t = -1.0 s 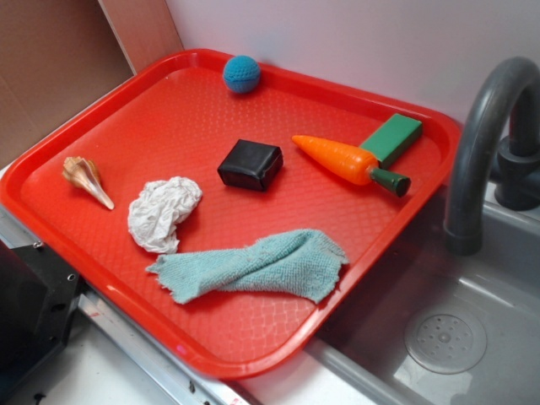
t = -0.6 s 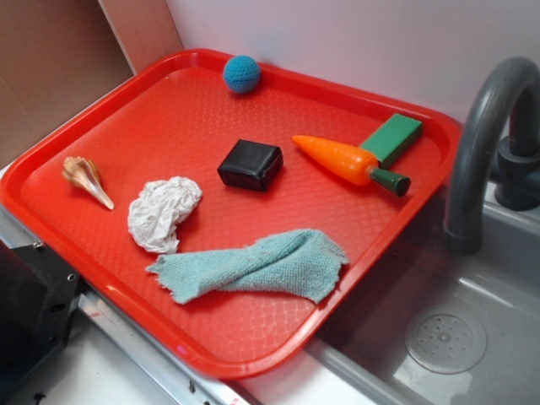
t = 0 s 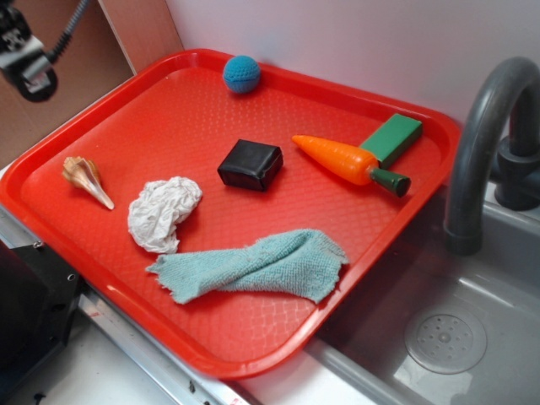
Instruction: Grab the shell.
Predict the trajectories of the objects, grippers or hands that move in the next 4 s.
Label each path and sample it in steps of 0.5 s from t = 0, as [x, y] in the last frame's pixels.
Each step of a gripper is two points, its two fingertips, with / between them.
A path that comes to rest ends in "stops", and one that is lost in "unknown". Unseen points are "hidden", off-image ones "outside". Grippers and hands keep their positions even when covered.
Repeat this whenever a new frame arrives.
tan spiral seashell: [86, 179] [86, 179] [86, 179] [86, 179] [85, 179] [83, 180] [91, 174] [102, 168] [112, 110]
robot's right gripper: [10, 56]/[44, 86] [53, 76]/[43, 113] [64, 102]/[40, 145] [79, 131]/[63, 184] [96, 139]/[79, 188] [92, 161]/[66, 204] [107, 164]/[86, 206] [120, 176]/[102, 208] [116, 116]/[123, 149]

